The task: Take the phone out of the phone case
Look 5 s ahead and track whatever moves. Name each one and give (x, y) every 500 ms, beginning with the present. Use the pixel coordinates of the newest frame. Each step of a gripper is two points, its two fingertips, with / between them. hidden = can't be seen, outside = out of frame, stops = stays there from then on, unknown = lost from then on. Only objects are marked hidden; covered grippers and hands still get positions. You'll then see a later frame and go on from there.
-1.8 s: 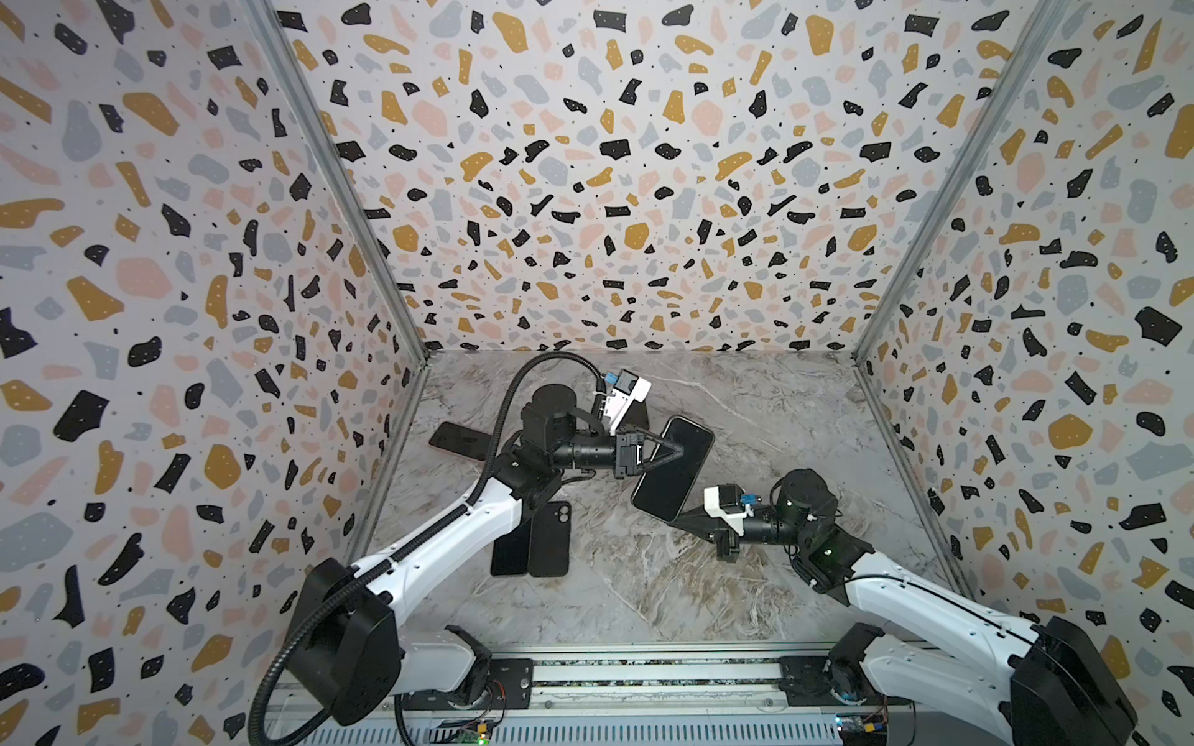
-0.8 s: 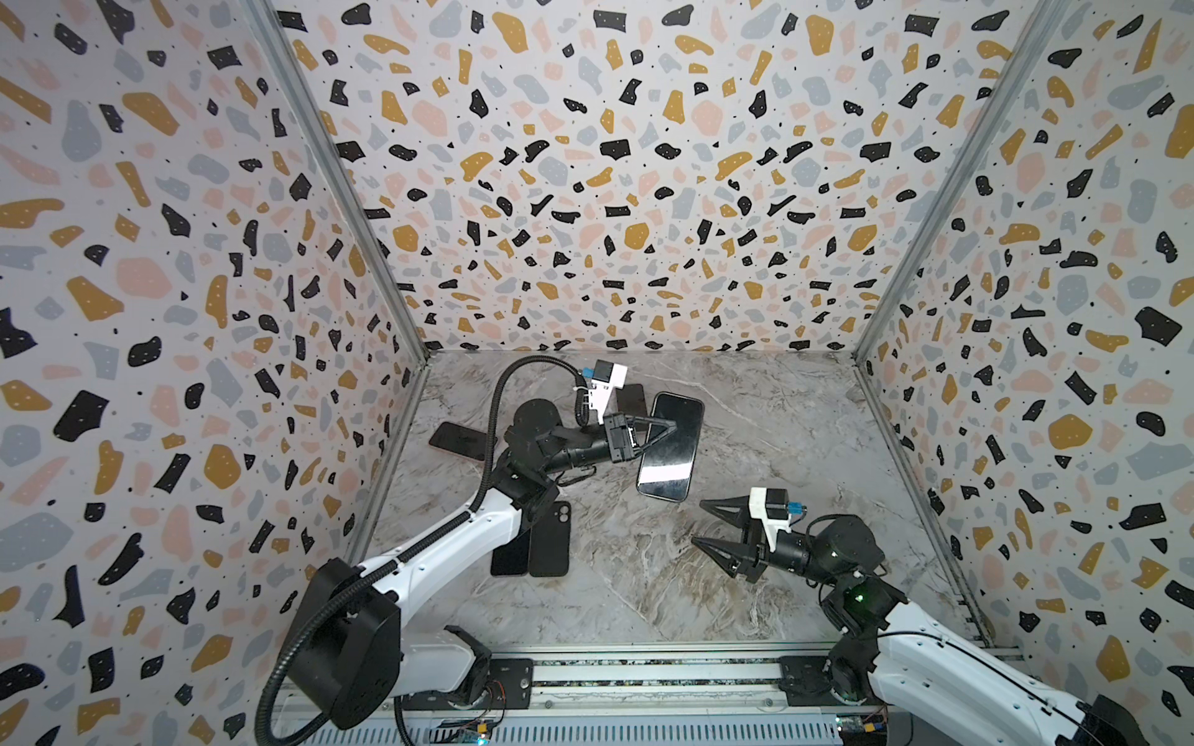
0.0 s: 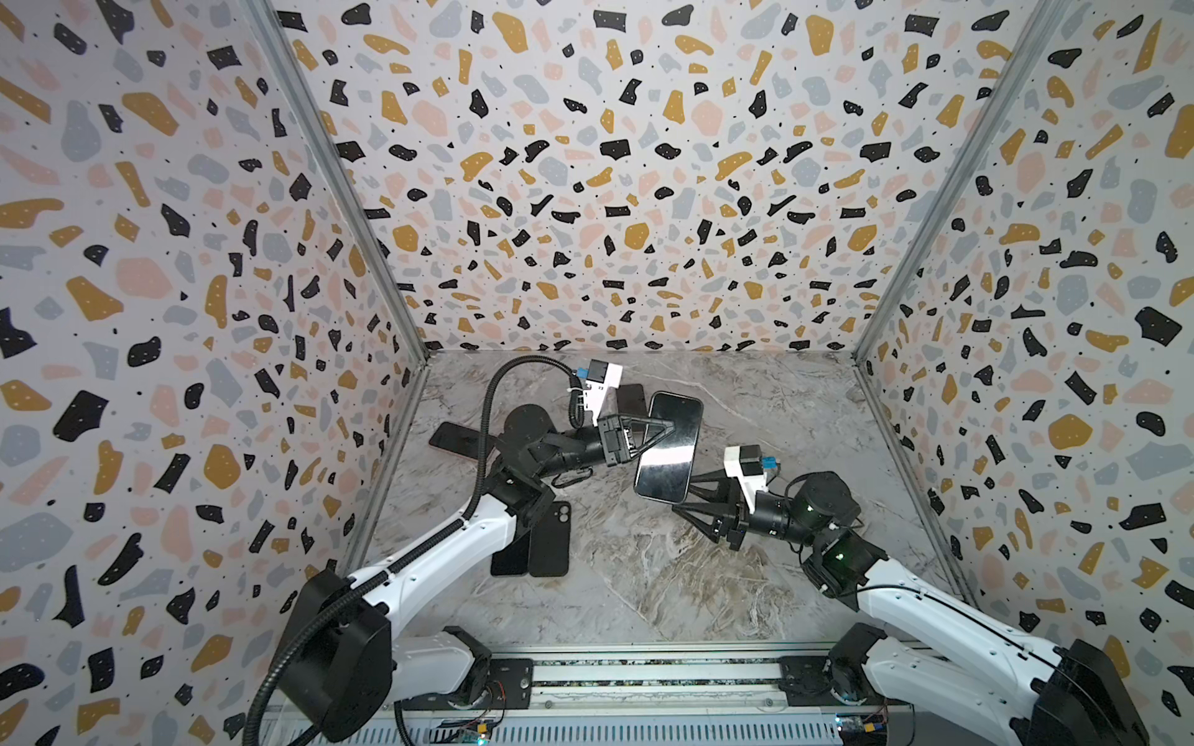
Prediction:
black smartphone: (668, 448) (668, 446) (671, 447) (675, 448) (681, 449) (685, 453) (683, 468) (685, 501) (690, 517) stops
black phone case: (668, 448) (668, 446) (671, 447) (675, 448) (681, 449) (685, 453) (683, 468) (685, 501) (690, 517) stops
robot's left gripper: (672, 426)/(672, 426) (672, 425)/(672, 425) (675, 429)/(676, 429) (679, 429)/(679, 429) (686, 431)/(686, 431) (689, 434)/(689, 435) (685, 450)/(686, 450) (683, 490)/(685, 489) (668, 497)/(680, 491) (648, 472)/(673, 477) (677, 516)/(702, 550)
robot's right gripper: (673, 507)/(677, 485) (677, 514)/(678, 486) (676, 512)/(677, 487) (678, 507)/(680, 484) (678, 499)/(679, 482) (684, 492)/(685, 478) (688, 498)/(688, 498) (691, 537)/(691, 537) stops

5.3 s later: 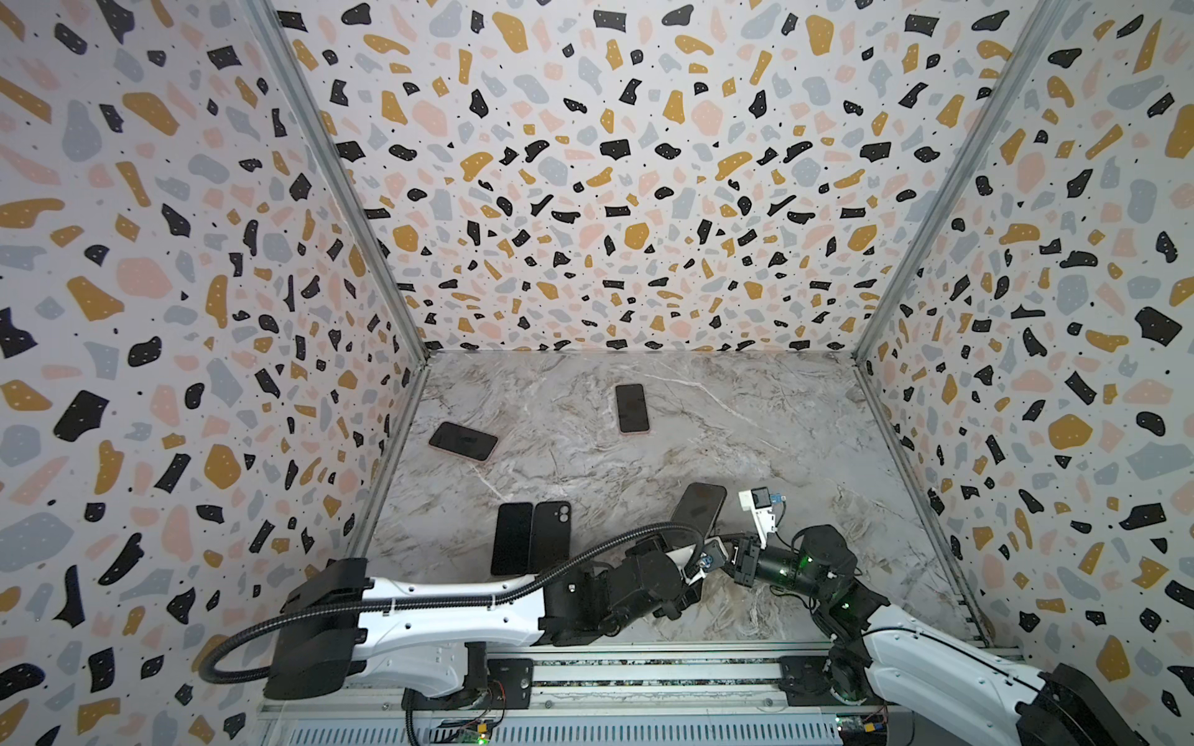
black smartphone: (694, 518) (694, 522) (689, 527) (675, 511) (655, 495) (632, 514) (616, 528) stops
black phone case: (694, 518) (694, 522) (692, 527) (694, 519) (695, 513) (683, 516) (670, 520) (659, 525) stops
robot's left gripper: (683, 533)/(701, 568) (683, 525)/(693, 546) (691, 534)/(693, 539) (686, 528)/(687, 531) (652, 501)/(655, 504) (626, 517)/(628, 519) (620, 538)/(621, 540) (618, 539)/(619, 542) (622, 540)/(623, 543) (621, 549)/(625, 564) (620, 522)/(642, 561)
robot's right gripper: (696, 543)/(696, 543) (696, 542)/(696, 542) (696, 543)/(696, 543) (696, 543)/(696, 543) (701, 544)/(701, 543) (696, 548)/(696, 548) (679, 550)/(679, 551) (668, 555)/(669, 555) stops

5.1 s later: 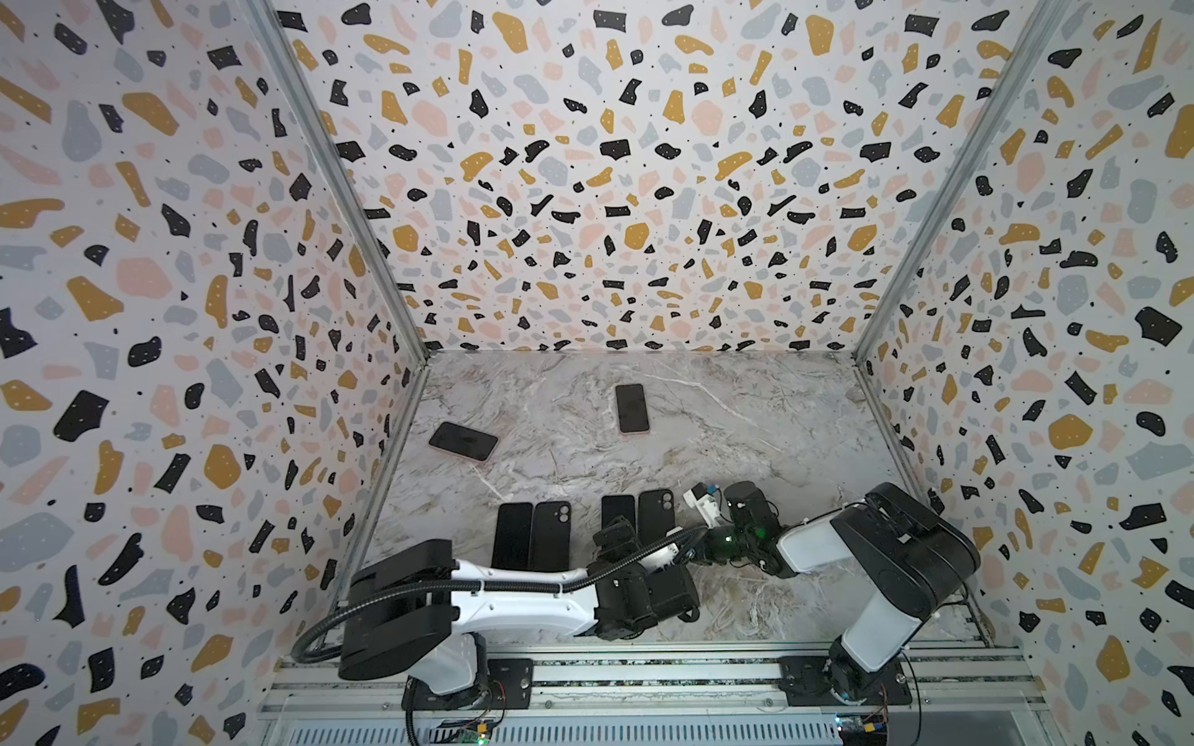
black smartphone: (618, 530) (607, 528) (593, 531) stops
black phone case: (657, 524) (643, 521) (628, 525) stops
robot's left gripper: (619, 518)/(644, 558) (554, 470)/(608, 485) (540, 480)/(595, 487) (537, 479)/(592, 484) (537, 480)/(591, 483) (539, 482)/(591, 482) (559, 463)/(604, 457) (604, 422)/(646, 418) (610, 419)/(650, 416) (615, 416)/(654, 414) (618, 408)/(654, 408)
robot's right gripper: (667, 550)/(667, 551) (655, 544)/(655, 544) (635, 549)/(635, 549) (633, 551)/(633, 551) (628, 551)/(639, 552) (642, 541)/(670, 535) (657, 491)/(697, 480) (676, 497)/(716, 484) stops

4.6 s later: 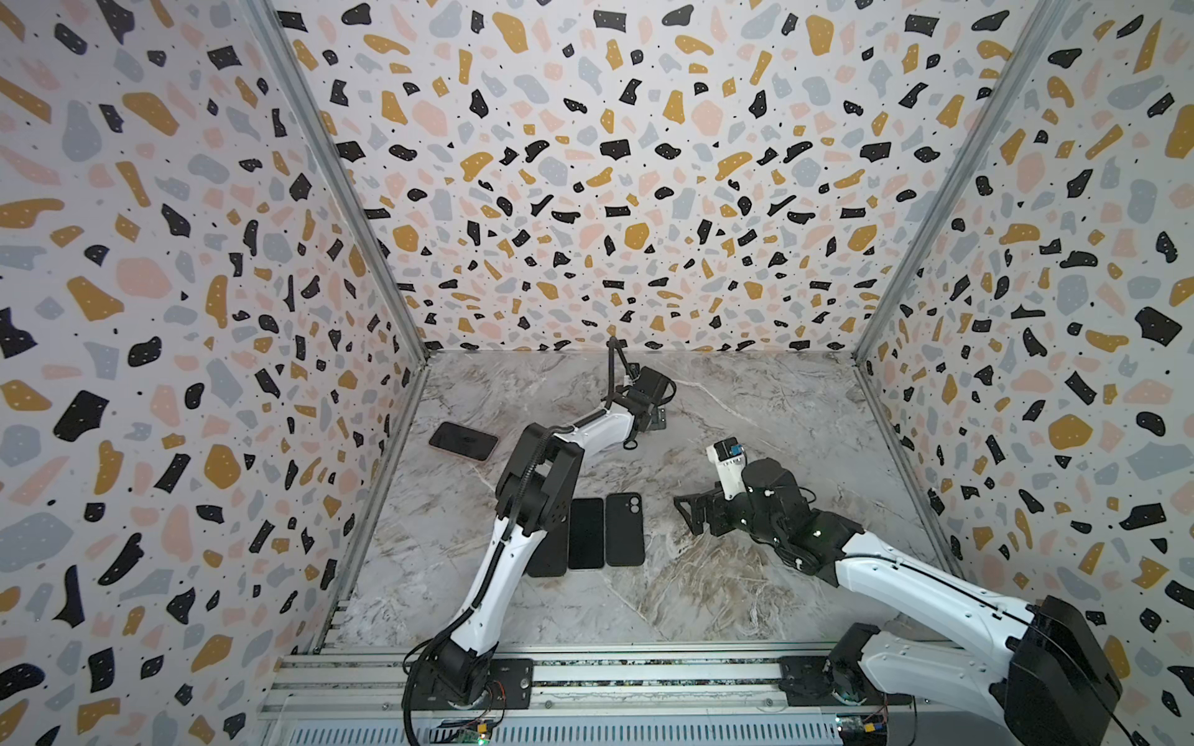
phone in pink case: hidden (632, 407) (632, 407) (632, 411) (632, 421) (652, 431) (674, 442) (680, 447) (687, 451) stops
robot's left gripper: (617, 414)/(654, 413) (620, 408)/(654, 408) (620, 406)/(651, 405) (620, 407)/(648, 406) (623, 421)/(652, 419) (647, 425)/(677, 419) (661, 440)/(692, 434) (670, 450)/(701, 444) (673, 455)/(704, 448) (659, 427)/(698, 422) (647, 441)/(683, 457)
robot's right gripper: (676, 500)/(714, 486) (676, 497)/(713, 485) (680, 500)/(717, 489) (691, 502)/(727, 495) (696, 490)/(725, 490) (687, 475)/(705, 477) (682, 470)/(696, 474) (686, 467)/(691, 469) (691, 473)/(693, 474) (701, 476)/(703, 476) (705, 476)/(706, 476)

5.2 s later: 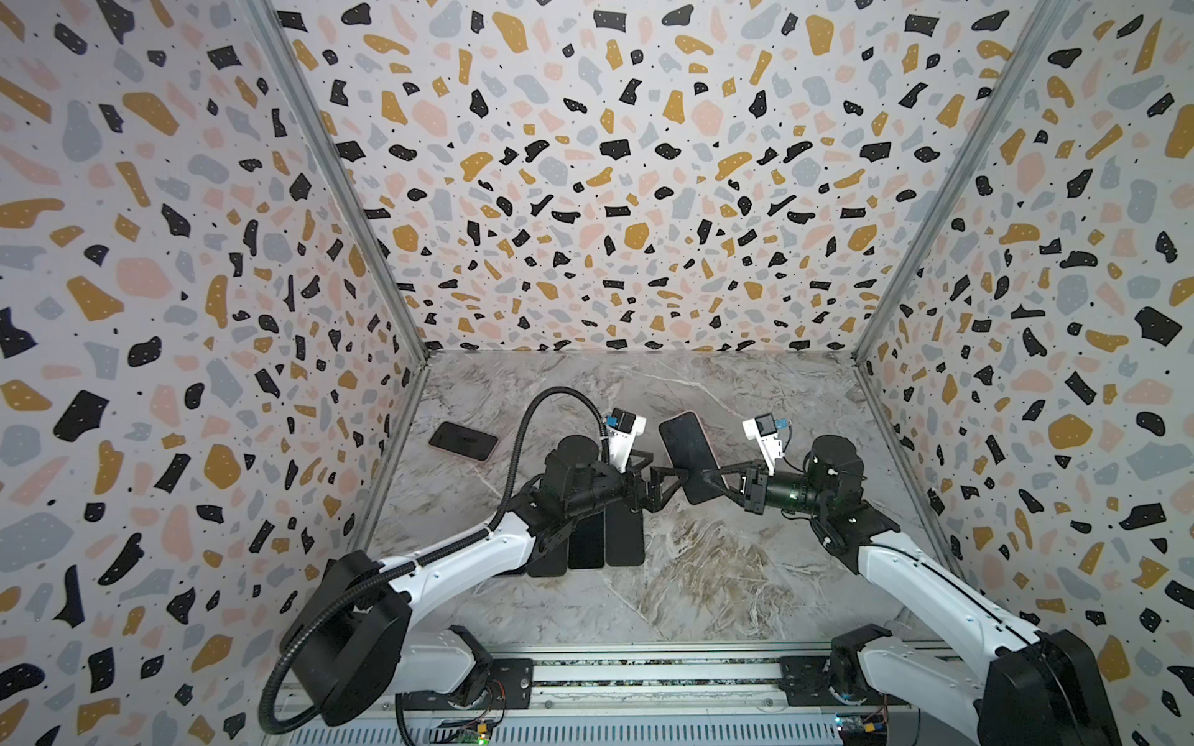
robot's left gripper: (653, 457)/(685, 474) (667, 470)/(685, 489) (674, 474)/(685, 490) (678, 472)/(683, 482) (682, 475)/(683, 478) (680, 463)/(680, 464) (679, 441)/(679, 441) (684, 445)/(684, 445) stops
robot's right gripper: (704, 476)/(704, 475) (706, 487)/(706, 485) (707, 495)/(707, 493) (708, 498)/(708, 495) (707, 502)/(707, 499) (711, 510)/(716, 488) (726, 519)/(730, 492) (721, 507)/(721, 491) (719, 499)/(720, 493) (716, 497)/(716, 497) (721, 510)/(721, 495)

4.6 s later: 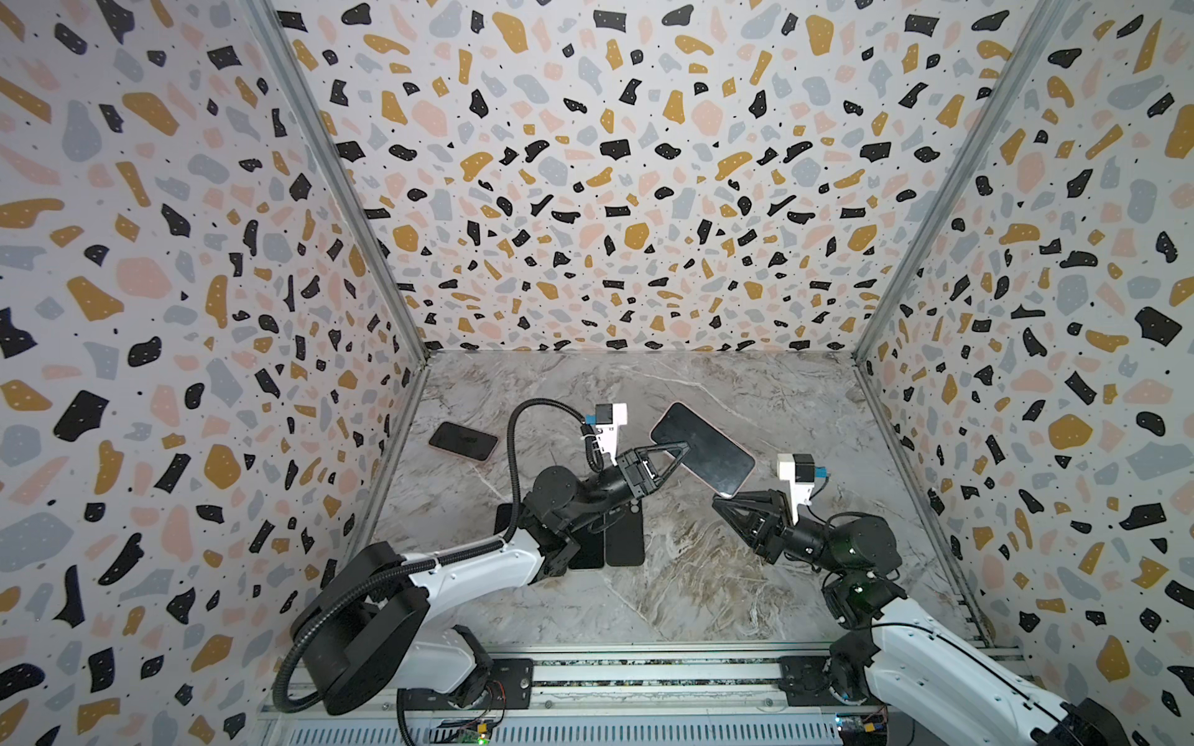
phone in pink case: (703, 449) (703, 453) (704, 455) (708, 454) (710, 450) (699, 458) (659, 496) (648, 513) stops
robot's left gripper: (688, 448)/(689, 448) (689, 449)/(689, 449) (688, 453)/(688, 453) (695, 453)/(695, 453) (698, 450)/(699, 450) (682, 450)/(683, 450) (639, 490)/(641, 492) (642, 504)/(644, 507) stops
robot's right gripper: (716, 500)/(716, 496) (722, 509)/(721, 496) (718, 503)/(718, 501) (718, 503)/(718, 500) (719, 501)/(721, 497) (719, 507)/(731, 488) (701, 510)/(717, 481) (679, 557)/(684, 529) (671, 561)/(672, 540) (669, 557)/(670, 538) (669, 551)/(670, 542)

